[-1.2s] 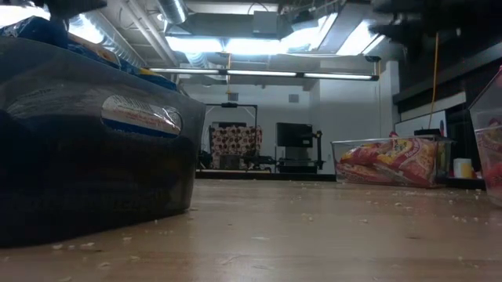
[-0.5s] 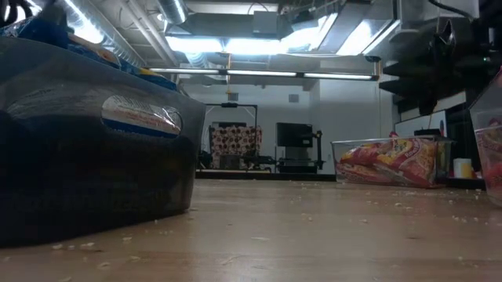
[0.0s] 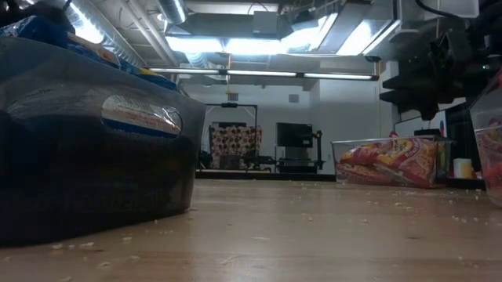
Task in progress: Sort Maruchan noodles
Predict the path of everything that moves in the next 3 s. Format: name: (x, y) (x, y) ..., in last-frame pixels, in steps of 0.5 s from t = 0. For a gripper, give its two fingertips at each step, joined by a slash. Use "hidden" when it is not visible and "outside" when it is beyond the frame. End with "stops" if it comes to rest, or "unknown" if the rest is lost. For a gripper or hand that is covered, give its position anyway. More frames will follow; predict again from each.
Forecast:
robot's left gripper: (97, 81)/(86, 64) outside (58, 40)/(24, 22) stops

